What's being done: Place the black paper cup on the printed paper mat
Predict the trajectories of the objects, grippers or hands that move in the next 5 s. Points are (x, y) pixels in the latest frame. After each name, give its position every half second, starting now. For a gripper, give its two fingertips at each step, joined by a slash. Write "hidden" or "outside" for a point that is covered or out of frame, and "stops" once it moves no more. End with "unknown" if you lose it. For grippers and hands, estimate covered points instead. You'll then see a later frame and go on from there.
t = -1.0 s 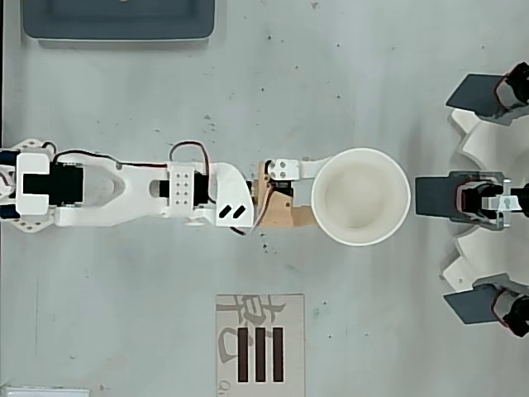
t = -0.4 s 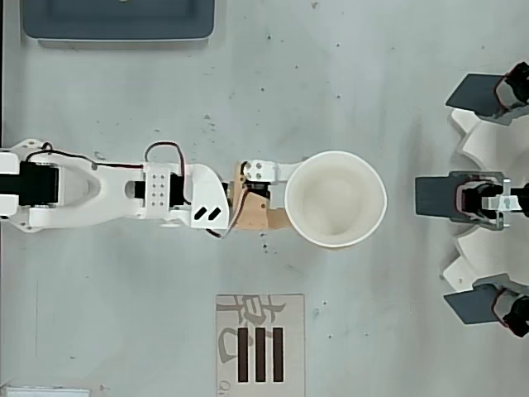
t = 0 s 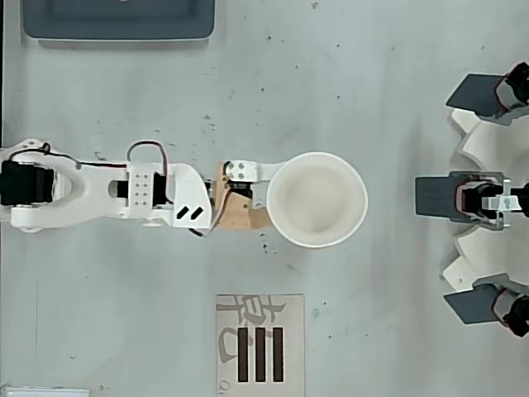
black paper cup with white interior: (317, 199) (273, 198) (243, 201) (230, 260) (218, 316) (227, 361) (246, 376) (248, 378) (251, 378) (257, 374) (257, 374)
gripper: (318, 203)/(318, 201) (278, 202)/(278, 198) (250, 209)/(250, 198) (239, 260)/(241, 253) (226, 311)/(227, 308) (234, 355)/(235, 352) (252, 373)/(254, 370) (254, 375)/(256, 373) (257, 376)/(259, 373) (256, 378)/(285, 342) (218, 383)/(266, 333)

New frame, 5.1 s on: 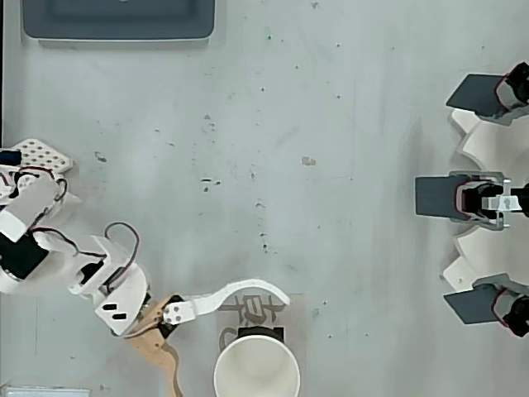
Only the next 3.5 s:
gripper: (212, 380)/(261, 330) (182, 359)/(229, 310) (188, 336)/(216, 299) (228, 260)/(235, 234) (261, 216)/(263, 195) (322, 209)/(322, 199) (350, 210)/(350, 206) (356, 210)/(356, 206)

